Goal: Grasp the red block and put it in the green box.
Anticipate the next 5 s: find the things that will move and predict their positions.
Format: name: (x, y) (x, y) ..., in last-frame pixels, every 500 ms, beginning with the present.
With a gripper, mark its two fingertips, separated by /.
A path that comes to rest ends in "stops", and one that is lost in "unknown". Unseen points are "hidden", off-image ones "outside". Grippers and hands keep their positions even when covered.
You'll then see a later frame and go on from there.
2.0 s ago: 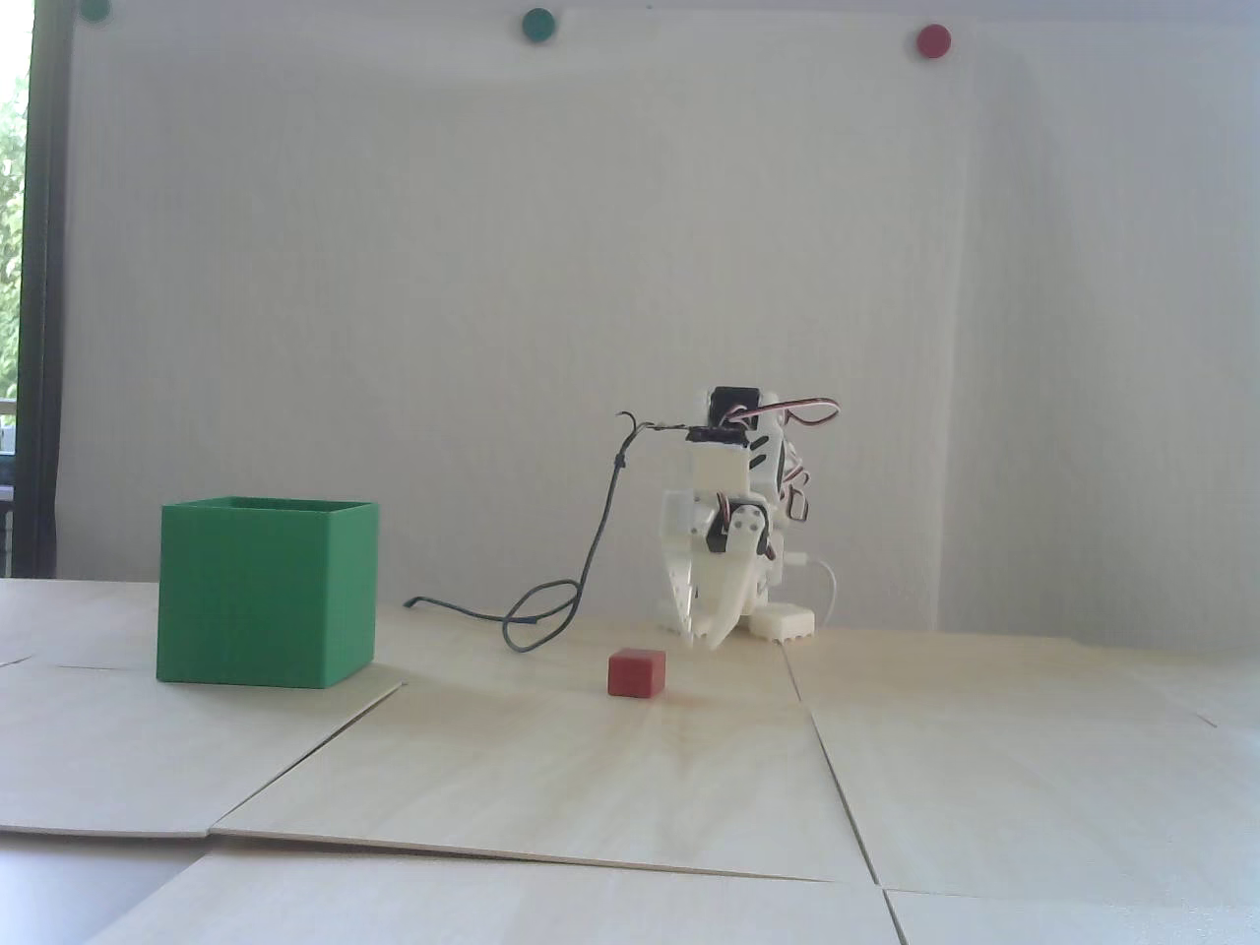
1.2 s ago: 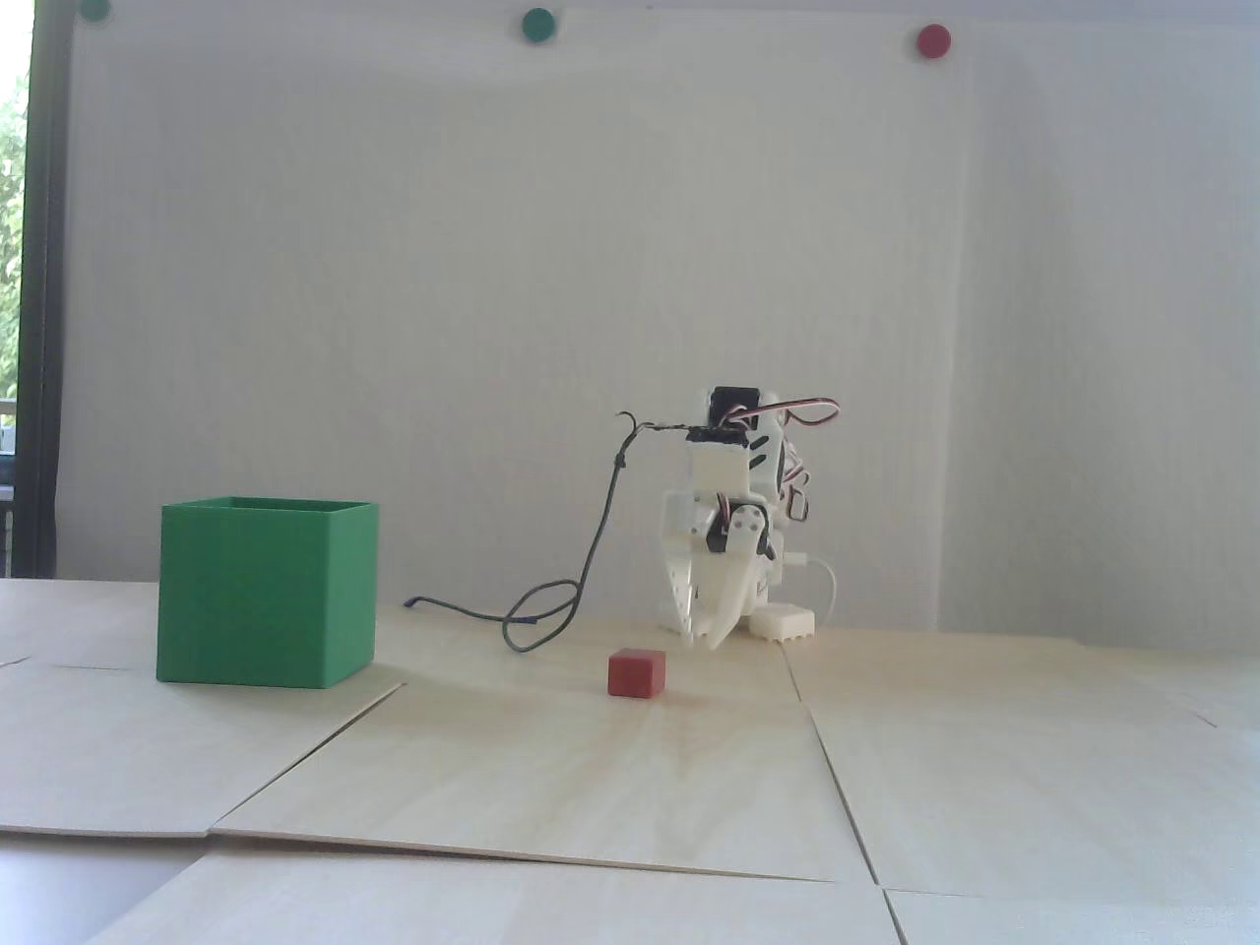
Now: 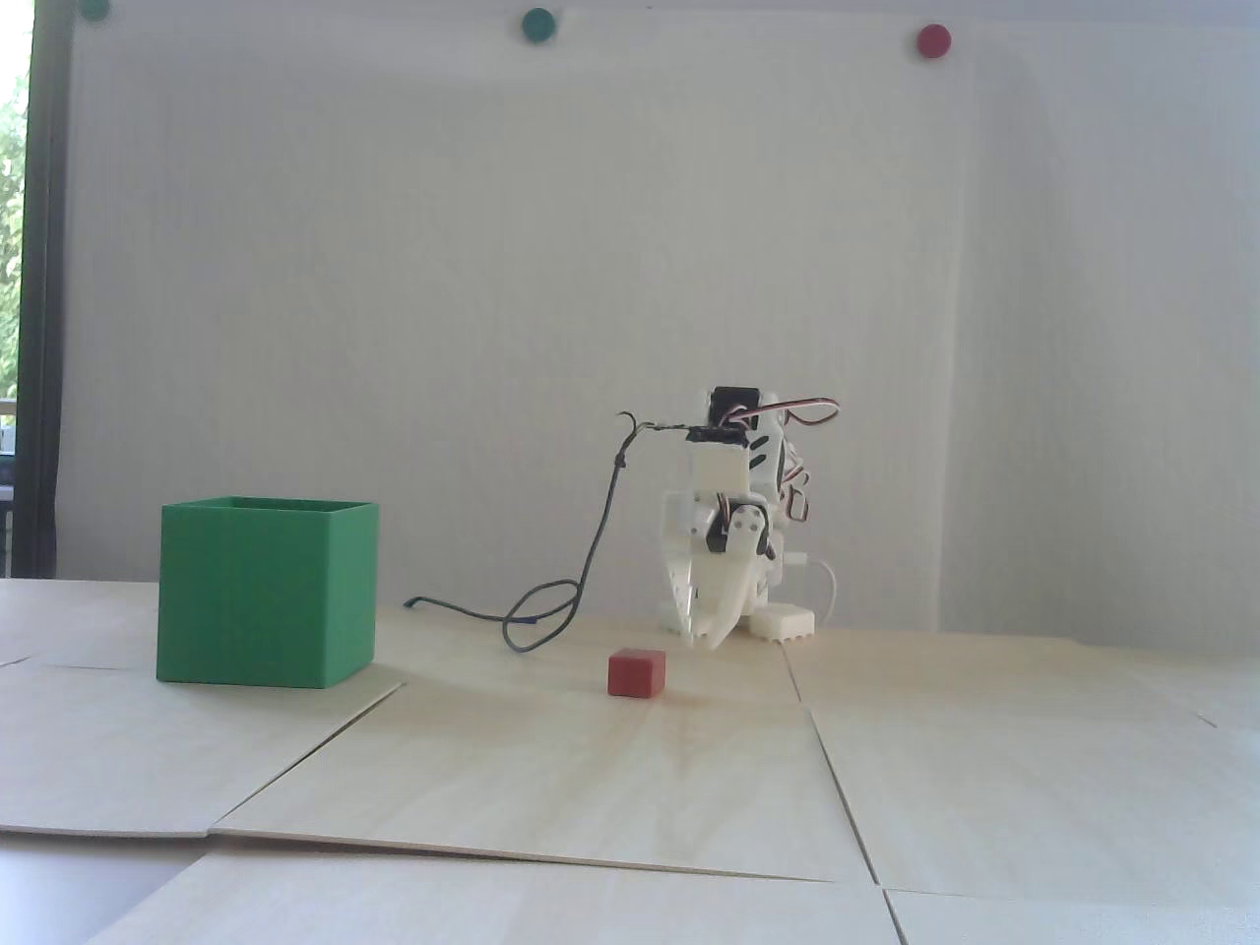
gripper: (717, 631)/(717, 631) (718, 631)/(718, 631) (712, 631)/(712, 631) (729, 588)/(729, 584) (732, 531)/(729, 527) (719, 579)/(714, 578) (714, 642)/(707, 643) (780, 642)/(776, 645) (631, 621)/(623, 622) (650, 623)/(590, 627) (663, 674)/(607, 685)

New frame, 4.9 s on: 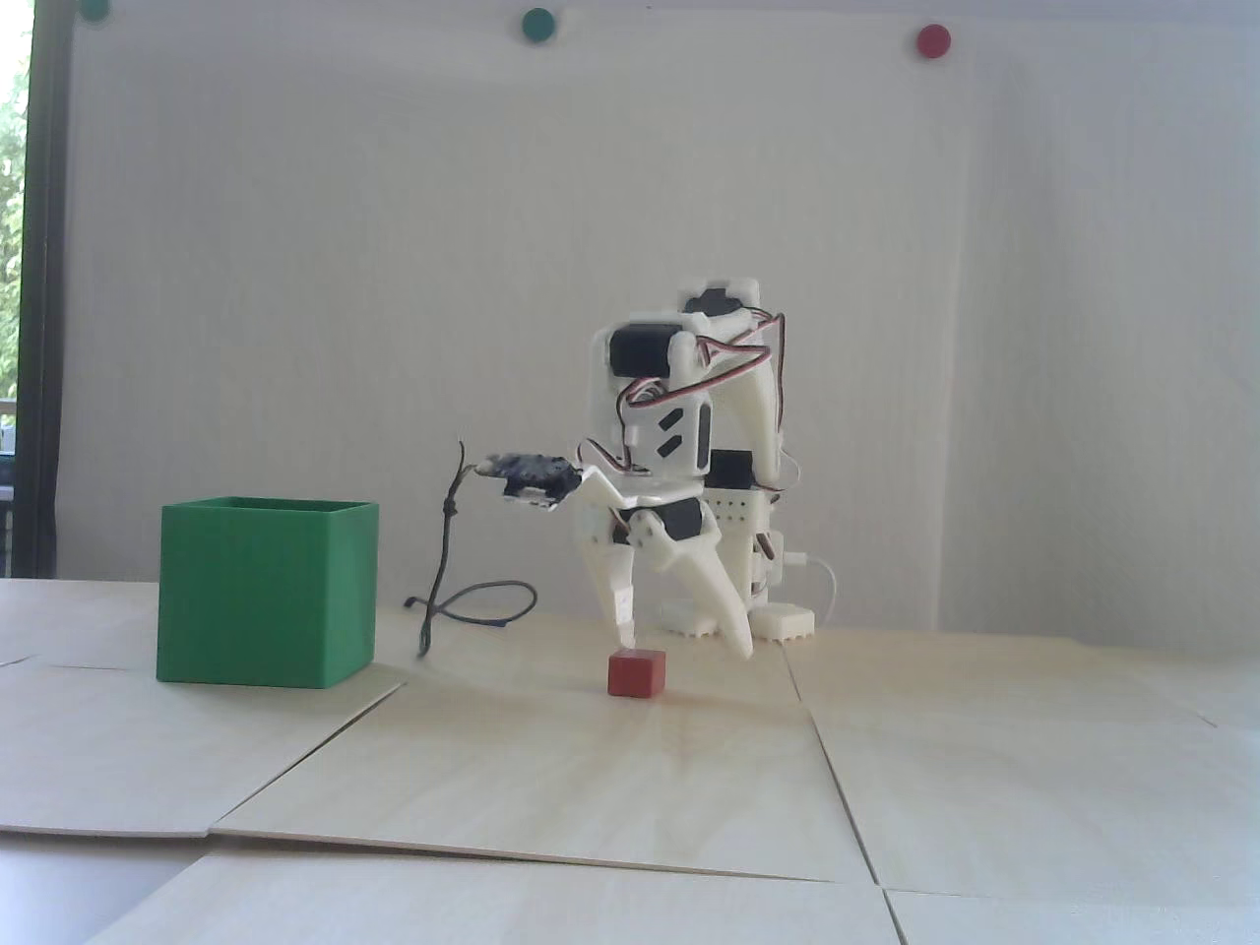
red block: (636, 673) (636, 673) (648, 675) (607, 612) (532, 466) (471, 395) (493, 404) (539, 385) (369, 329) (272, 236) (250, 325)
gripper: (664, 664)/(609, 674) (664, 698)/(602, 712) (663, 701)/(646, 704) (656, 680)/(646, 682) (542, 466)/(528, 462) (504, 413)/(489, 407) (520, 421)/(504, 415) (563, 419)/(547, 413) (345, 348)/(333, 340) (292, 224)/(283, 214) (271, 320)/(260, 308)

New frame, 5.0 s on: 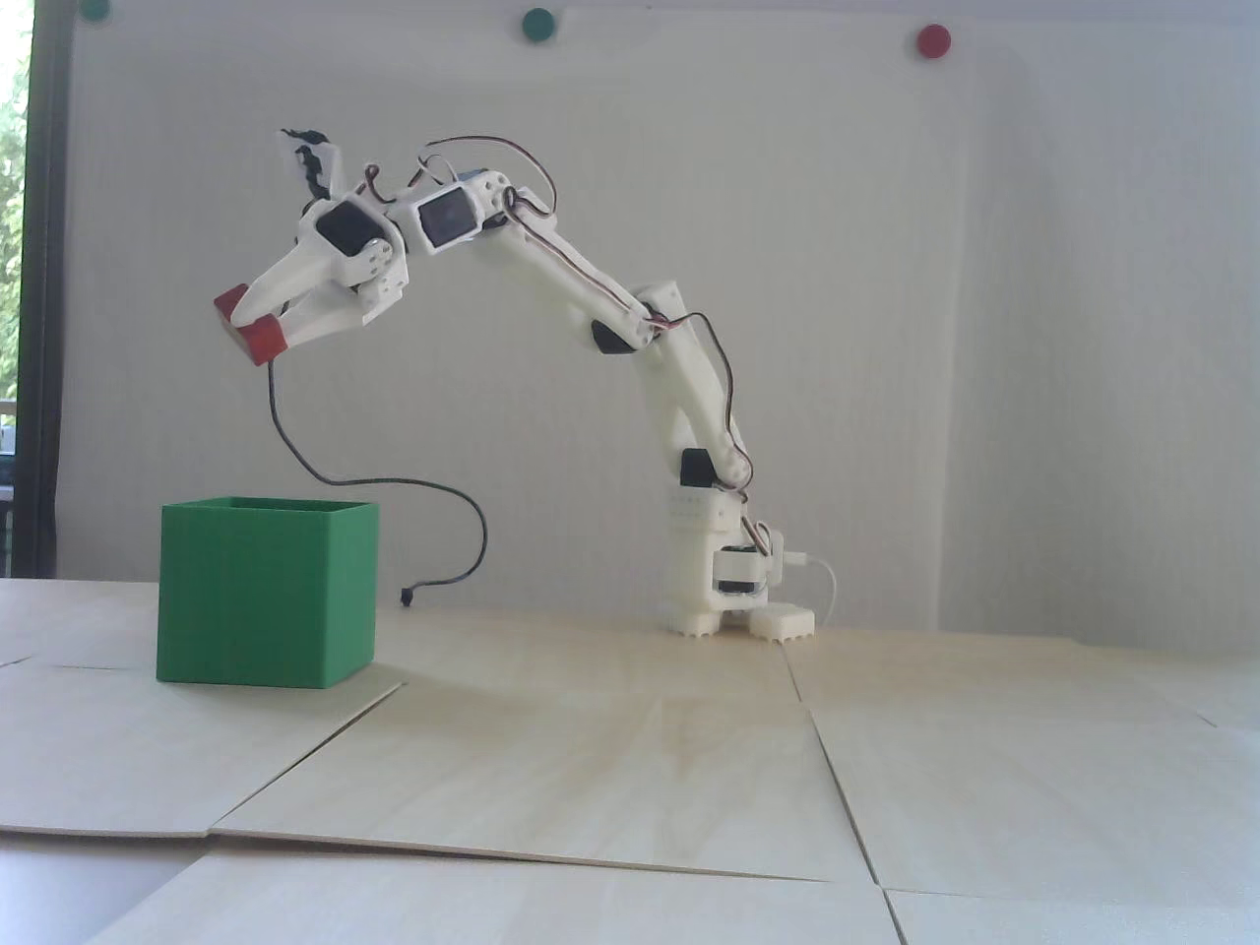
red block: (250, 325) (303, 384) (293, 374) (287, 368) hidden hidden hidden hidden hidden hidden hidden
gripper: (271, 320)/(260, 308) (325, 390)/(312, 378) (330, 388)/(317, 376) (306, 371)/(290, 356) (311, 374)/(308, 371) (474, 431)/(474, 431) (530, 476)/(530, 476) (625, 414)/(625, 414) (686, 505)/(686, 505) (690, 509)/(690, 508) (707, 525)/(707, 525)

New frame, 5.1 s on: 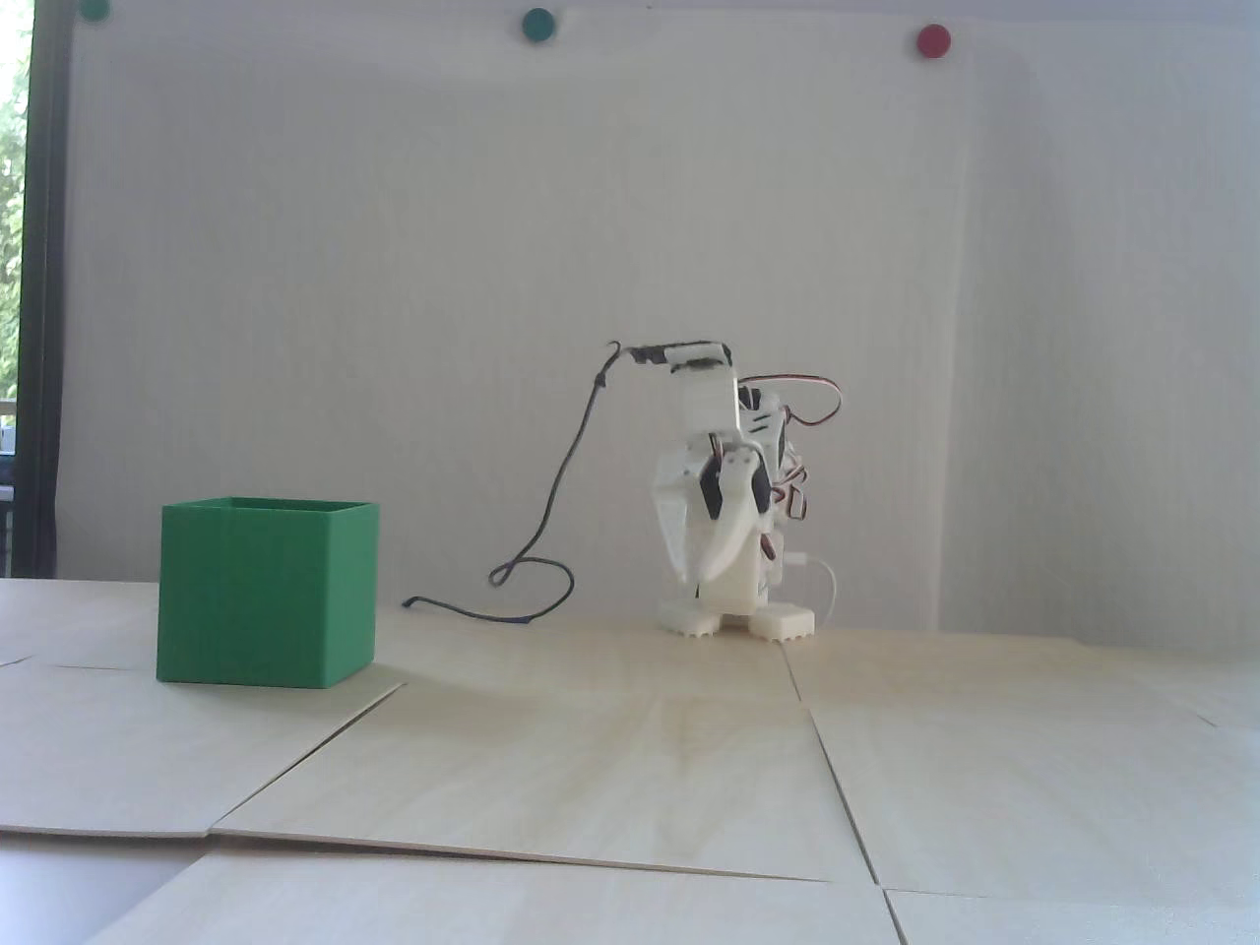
gripper: (720, 557)/(719, 556) (737, 631)/(737, 631) stops

